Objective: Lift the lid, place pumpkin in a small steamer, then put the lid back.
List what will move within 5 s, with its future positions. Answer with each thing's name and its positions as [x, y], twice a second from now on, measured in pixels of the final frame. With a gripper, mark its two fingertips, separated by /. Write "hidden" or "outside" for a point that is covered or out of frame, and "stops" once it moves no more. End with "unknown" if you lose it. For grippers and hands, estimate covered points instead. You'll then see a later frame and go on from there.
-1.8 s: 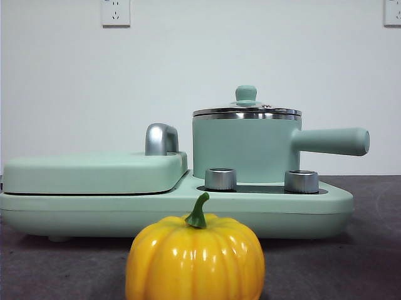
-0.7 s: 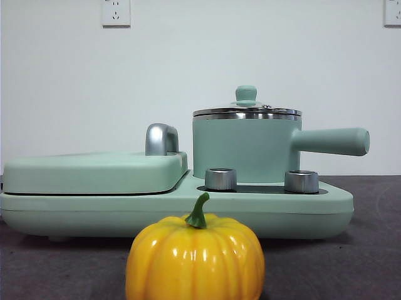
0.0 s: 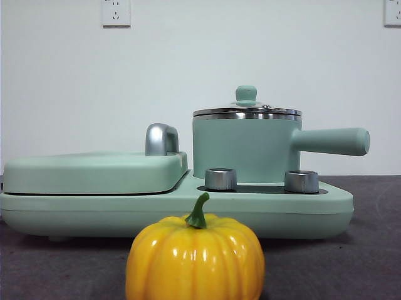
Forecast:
glass lid with green knob: [247, 104] [247, 104] [247, 104] [247, 104] [247, 104] [247, 104] [246, 104] [238, 75] [209, 43] [164, 49] [131, 55]
left gripper: outside outside [126, 35]/[169, 2] [192, 69]/[238, 43] [230, 89]/[276, 75] [234, 103]/[263, 101] [238, 102]/[260, 100] [231, 70]/[251, 66] [201, 33]/[221, 28] [158, 39]/[178, 36] [126, 46]/[146, 44]
right gripper: outside outside outside outside outside outside outside outside outside [294, 1]/[353, 86] [251, 44]/[322, 114]

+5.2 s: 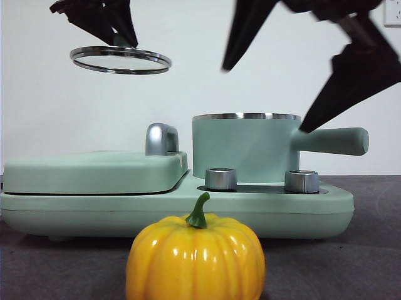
glass lid with green knob: [121, 56] [106, 58] [104, 59] stops
yellow-orange pumpkin: [195, 261] [195, 261] [192, 262] [192, 262] [205, 257] [209, 174] [234, 76] [244, 100] [244, 130] hidden hidden
left gripper: [117, 47]/[136, 46] [102, 50]/[121, 49] [100, 51]/[119, 50] stops
right gripper: [226, 70]/[303, 131] [155, 138]/[257, 178] [123, 247]/[244, 240] [123, 294]/[244, 271] [139, 299]/[248, 267] [154, 196]/[250, 172] [200, 86]/[261, 90] [218, 112]/[266, 111] [221, 141]/[266, 140] [221, 151]/[266, 150] [221, 153]/[266, 151]

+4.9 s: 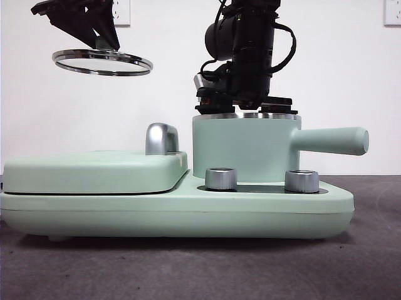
glass lid with green knob: [103, 59] [103, 59] [103, 59] [103, 59] [102, 60] [116, 59] [158, 49] [211, 53] [241, 71] [247, 94] [247, 103]
left gripper: [98, 51]/[118, 50] [98, 51]/[118, 50] [98, 51]/[118, 50] [98, 51]/[118, 50] [98, 51]/[117, 51] [112, 50]/[132, 48] [152, 38]/[172, 36] [204, 43]/[224, 38] [233, 63]/[253, 57] [239, 88]/[259, 84] [240, 100]/[260, 97]
right gripper: [221, 152]/[266, 151] [220, 153]/[266, 152] [218, 138]/[265, 139] [217, 106]/[264, 111] [240, 27]/[288, 34] outside outside outside outside outside outside

